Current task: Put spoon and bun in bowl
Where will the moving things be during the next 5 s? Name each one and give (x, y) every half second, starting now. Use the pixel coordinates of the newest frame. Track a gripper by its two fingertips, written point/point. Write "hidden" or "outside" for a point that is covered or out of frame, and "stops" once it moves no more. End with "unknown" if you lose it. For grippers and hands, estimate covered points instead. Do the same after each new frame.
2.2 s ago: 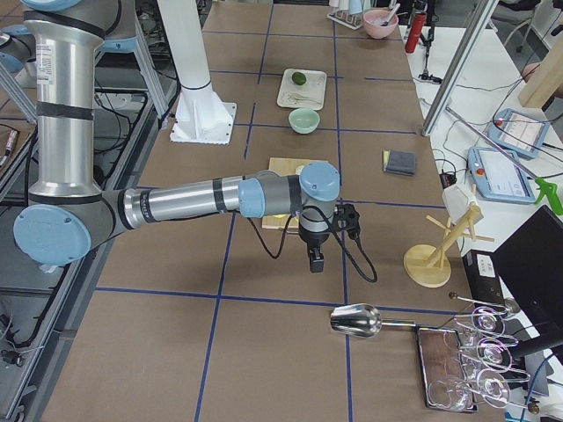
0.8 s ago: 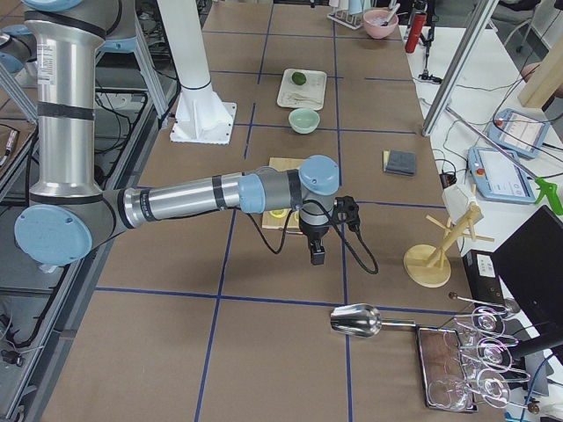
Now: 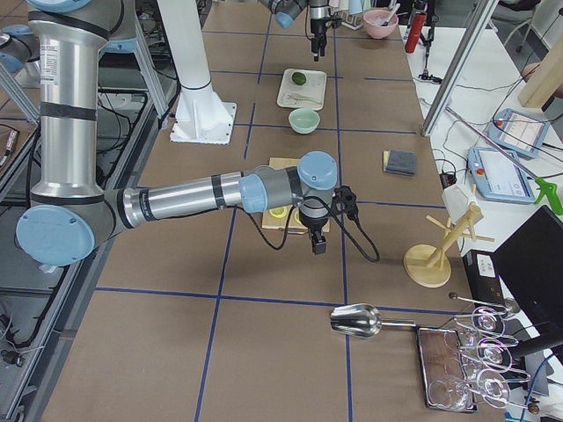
white spoon: (303, 98) (303, 98) (303, 98) (303, 98) (303, 98) (306, 102) (309, 111) (309, 122) stops
robot's left gripper: (321, 54)/(315, 59) (313, 86)/(307, 93) (314, 93)/(309, 101) (312, 98)/(309, 103) (311, 101)/(310, 102) (314, 101)/(313, 102) (317, 110)/(316, 110) (317, 115)/(316, 117) (320, 108)/(315, 116) (328, 87)/(321, 94) (325, 64)/(318, 71)
robot's right gripper: (308, 223)/(316, 250) (307, 219)/(316, 245) (305, 219)/(314, 246) (305, 219)/(313, 245) (305, 219)/(313, 245) (305, 218)/(312, 244) (306, 217)/(312, 244) (306, 218)/(311, 244) (306, 212)/(311, 238) (305, 180)/(306, 203) (300, 158)/(298, 178)

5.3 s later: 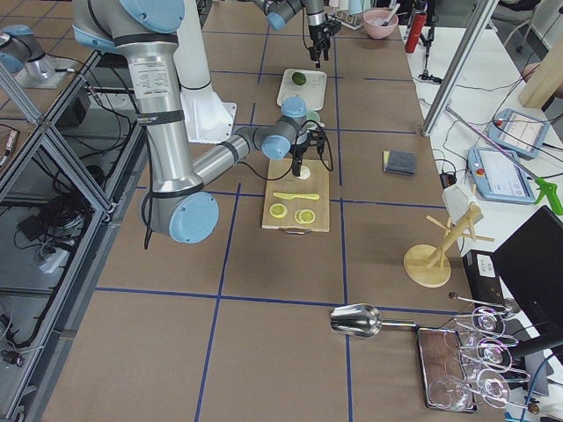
white bun: (304, 172) (304, 172) (304, 172) (304, 172) (306, 163) (307, 140) (305, 115) (301, 115) (298, 119) stops
robot's left gripper: (325, 62)/(317, 69) (325, 61)/(317, 68) (325, 60)/(317, 67) (325, 60)/(317, 67) (325, 58)/(317, 66) (325, 45)/(318, 53) (329, 27)/(321, 34) (330, 24)/(321, 32) (330, 24)/(322, 32) (333, 9)/(324, 18) outside
robot's right gripper: (300, 158)/(298, 176) (302, 163)/(300, 180) (304, 166)/(301, 181) (304, 169)/(302, 180) (305, 164)/(304, 173) (310, 134)/(308, 142) (307, 112)/(303, 120) (304, 111)/(300, 119) (304, 107)/(299, 121) (310, 118)/(304, 135) (321, 161)/(320, 183)

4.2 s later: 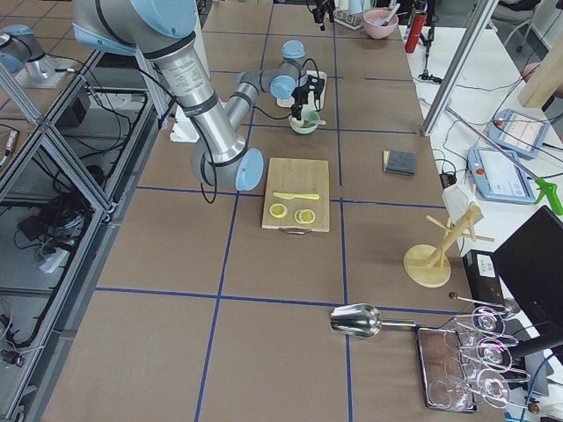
robot's left gripper: (331, 23)/(322, 31) outside/(326, 7) outside outside outside outside/(308, 4) outside/(307, 2) outside/(309, 2) stops
robot's right gripper: (305, 106)/(299, 121) (315, 128)/(310, 146) (317, 180)/(318, 204) (300, 232)/(306, 260) (301, 245)/(308, 274) (299, 248)/(305, 277) (296, 248)/(301, 277) (294, 252)/(298, 281) (295, 247)/(300, 276) (292, 249)/(297, 278) (292, 252)/(297, 281)

